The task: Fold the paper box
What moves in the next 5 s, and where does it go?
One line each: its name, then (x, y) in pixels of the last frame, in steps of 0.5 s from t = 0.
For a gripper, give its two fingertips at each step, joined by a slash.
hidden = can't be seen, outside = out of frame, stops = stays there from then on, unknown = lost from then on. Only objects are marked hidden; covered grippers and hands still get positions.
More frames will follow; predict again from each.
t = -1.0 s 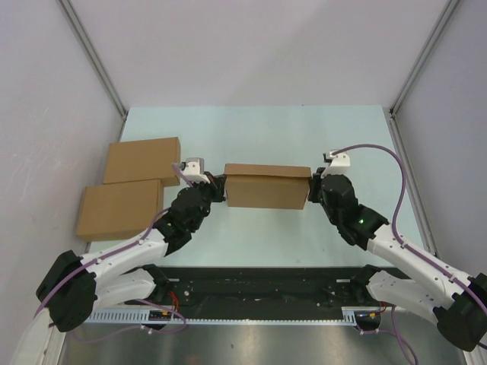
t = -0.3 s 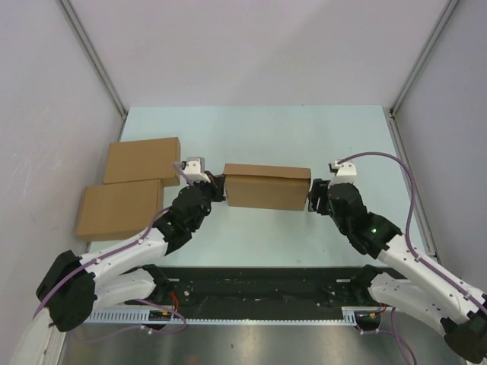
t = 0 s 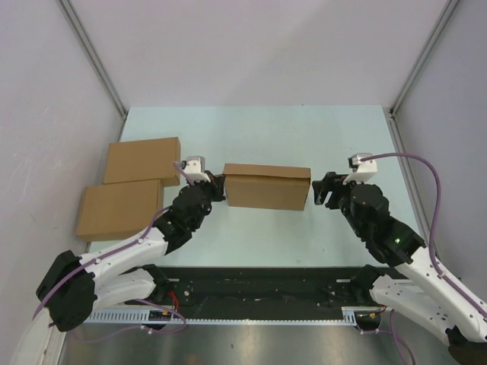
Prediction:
robot's left gripper: (223, 175)/(223, 175) (223, 175)/(223, 175) (224, 175)/(224, 175) (217, 177)/(226, 177) (200, 174)/(220, 171) (214, 170)/(228, 166) (225, 171)/(232, 168) stops
robot's right gripper: (314, 182)/(333, 181) (308, 169)/(325, 174) (303, 176)/(316, 181) (304, 176)/(314, 180) (305, 176)/(315, 180) (305, 177)/(315, 181) (305, 177)/(316, 180) (305, 177)/(316, 181) (306, 178)/(316, 182) (309, 175)/(322, 181) (311, 174)/(317, 177)

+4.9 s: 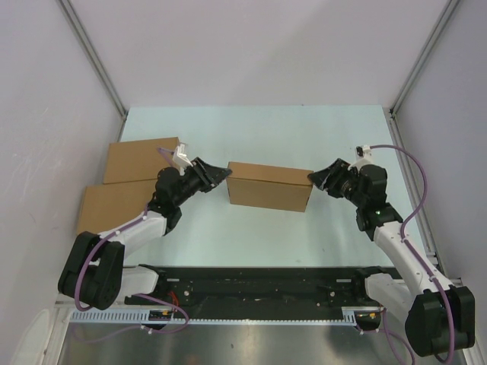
brown cardboard box: (270, 186) (270, 186) (270, 186) (270, 186) (270, 186) (270, 187) (268, 190) (263, 197) (266, 205) (268, 192) (267, 172)
robot's left gripper: (227, 173)/(230, 171) (227, 173)/(230, 171) (226, 173)/(230, 171) (226, 173)/(229, 171) (227, 173)/(229, 172) (227, 172)/(230, 171) (228, 180)/(230, 179) (221, 197)/(223, 197) (222, 235)/(225, 235) (231, 217)/(234, 216) (230, 193)/(233, 191)
robot's right gripper: (310, 175)/(319, 179) (311, 175)/(315, 176) (312, 177)/(315, 178) (312, 178)/(315, 179) (312, 178)/(315, 179) (313, 178)/(315, 179) (310, 182)/(312, 182) (305, 199)/(307, 199) (297, 245)/(306, 247) (303, 220)/(313, 224) (299, 191)/(309, 195)

